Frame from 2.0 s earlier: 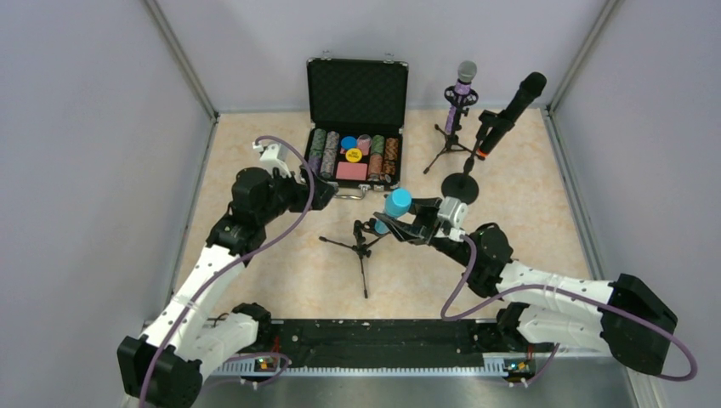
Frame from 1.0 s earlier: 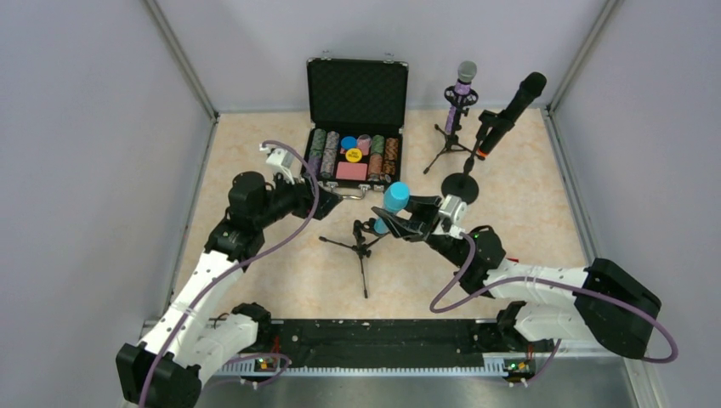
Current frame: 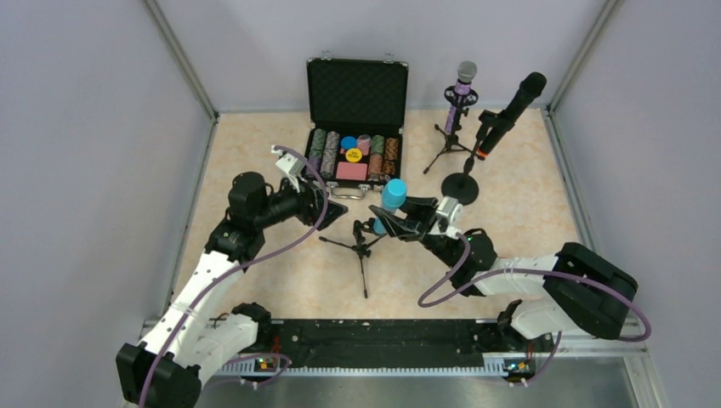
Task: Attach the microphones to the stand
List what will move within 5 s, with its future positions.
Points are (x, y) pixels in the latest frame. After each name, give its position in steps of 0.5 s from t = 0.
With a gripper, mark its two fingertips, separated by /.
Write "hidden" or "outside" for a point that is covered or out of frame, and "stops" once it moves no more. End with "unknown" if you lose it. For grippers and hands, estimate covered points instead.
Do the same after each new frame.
blue microphone: (390, 204) (391, 204) (393, 205) (393, 205) (393, 205) (393, 203) (393, 198) (392, 194) (387, 186) (388, 169) (394, 156)
black tripod microphone stand: (362, 247) (362, 247) (362, 247) (362, 247) (362, 247) (362, 246) (362, 246) (362, 245) (359, 243) (366, 232) (378, 228)
robot's left gripper: (329, 194)/(347, 207) (328, 196)/(346, 211) (330, 202)/(347, 219) (337, 211)/(350, 234) (346, 217)/(353, 246) (365, 215)/(369, 243) (366, 213)/(372, 237) (371, 216)/(374, 228) (367, 216)/(371, 227) (368, 200)/(373, 212) (378, 190)/(384, 202)
robot's right gripper: (370, 206)/(378, 195) (368, 210)/(375, 199) (371, 233)/(387, 207) (393, 242)/(411, 215) (406, 248)/(425, 224) (401, 253)/(420, 230) (399, 256)/(418, 232) (399, 257)/(417, 232) (395, 257)/(413, 230) (382, 250)/(399, 219) (370, 240)/(386, 207)

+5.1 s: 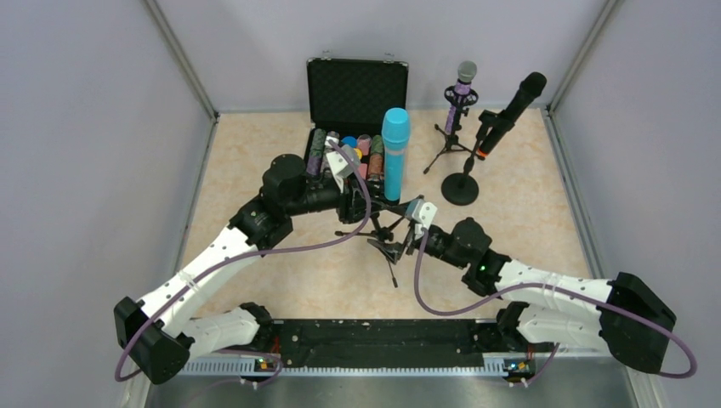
blue microphone: (395, 153) (395, 151) (391, 147) (388, 138) (380, 124) (369, 105) (366, 96) (384, 116) (398, 132) (379, 111) (360, 90)
black tripod microphone stand: (381, 228) (383, 227) (383, 224) (381, 221) (380, 219) (381, 213) (381, 211) (382, 218) (383, 223) (382, 216) (382, 209)
robot's left gripper: (381, 193)/(386, 205) (384, 192)/(389, 204) (384, 187)/(389, 200) (379, 182)/(386, 193) (373, 174)/(382, 182) (359, 150)/(372, 153) (361, 149)/(373, 153) (381, 171)/(389, 183) (384, 176)/(390, 189) (364, 153)/(375, 160) (357, 146)/(370, 149)
robot's right gripper: (368, 238)/(383, 207) (363, 232)/(376, 208) (364, 224)/(370, 213) (365, 219)/(368, 213) (367, 215)/(370, 211) (374, 215)/(377, 212) (376, 217)/(379, 213) (377, 231)/(379, 227) (373, 231)/(375, 227) (378, 225)/(381, 222) (378, 220)/(382, 217)

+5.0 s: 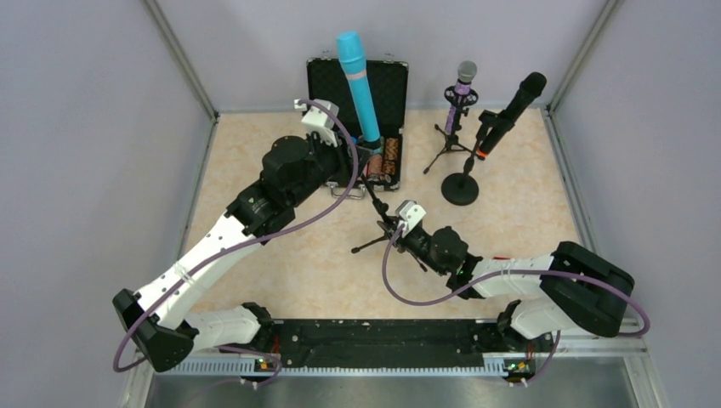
blue microphone: (358, 88) (371, 88) (383, 89) (378, 93) (346, 94) (316, 103) (305, 108) stops
black tripod microphone stand: (382, 208) (379, 205) (373, 201) (358, 196) (332, 196) (315, 206) (308, 211) stops
robot's left gripper: (357, 146)/(370, 149) (365, 141)/(377, 147) (367, 141)/(379, 149) (358, 143)/(370, 151) (324, 143)/(338, 149) (288, 155)/(302, 158) (293, 158)/(307, 161) (296, 160)/(311, 164) (283, 156)/(319, 163) (280, 156)/(317, 161) (278, 165)/(314, 173)
robot's right gripper: (378, 220)/(382, 217) (369, 230)/(389, 207) (366, 230)/(388, 202) (375, 233)/(396, 208) (381, 233)/(402, 208) (385, 232)/(407, 209) (387, 231)/(409, 209) (389, 229)/(412, 208) (390, 230)/(413, 209) (390, 233)/(414, 212) (401, 229)/(425, 213)

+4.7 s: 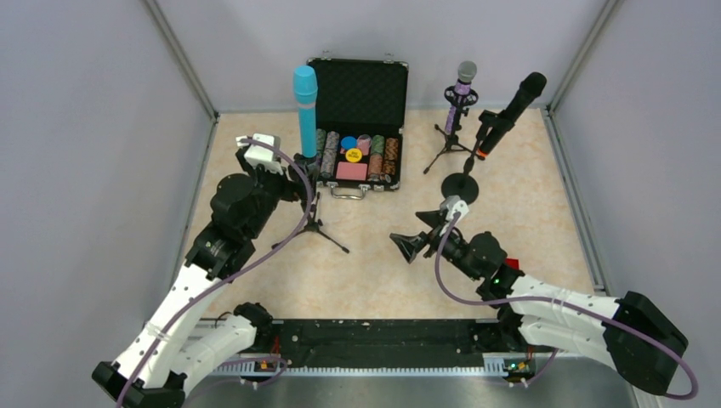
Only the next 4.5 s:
robot's left gripper: (281, 159)/(317, 166) (273, 164)/(309, 171) (273, 157)/(307, 165) (260, 144)/(292, 145) (238, 139)/(264, 128) (236, 176)/(266, 167) (237, 191)/(267, 184) (243, 199)/(273, 194) stops
robot's right gripper: (392, 233)/(416, 212) (405, 228)/(428, 213) (416, 225)/(437, 214) (424, 222)/(444, 214) (433, 219)/(454, 216) (449, 218)/(477, 219) (466, 211)/(498, 211) (475, 210)/(509, 211) (477, 205)/(512, 206) (481, 193)/(515, 196)

